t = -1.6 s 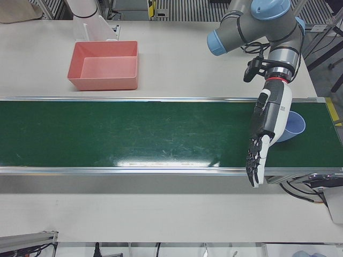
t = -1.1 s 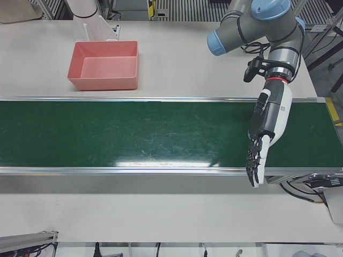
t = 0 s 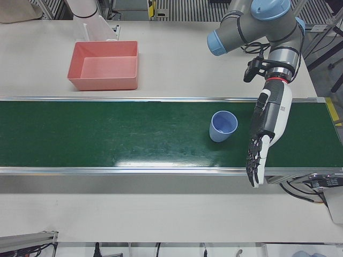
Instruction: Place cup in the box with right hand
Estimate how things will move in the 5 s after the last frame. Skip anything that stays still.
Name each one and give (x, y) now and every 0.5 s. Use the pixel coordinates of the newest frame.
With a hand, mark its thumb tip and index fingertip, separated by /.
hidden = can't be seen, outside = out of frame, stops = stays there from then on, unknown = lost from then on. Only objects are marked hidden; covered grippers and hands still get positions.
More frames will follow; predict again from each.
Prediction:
blue plastic cup: (223, 126) (202, 126) (181, 126) (161, 126) (140, 126) (120, 126) (99, 125) (79, 125) (59, 125) (39, 125) (20, 125)

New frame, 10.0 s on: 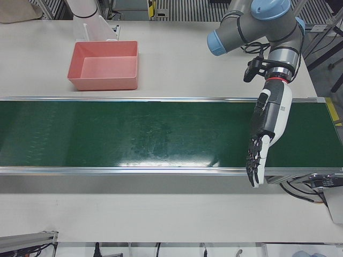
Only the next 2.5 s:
blue plastic cup: hidden hidden hidden (80, 66) (126, 69) (128, 72)
left robot hand: outside outside outside (59, 33)/(58, 50) (64, 27)/(70, 53) outside

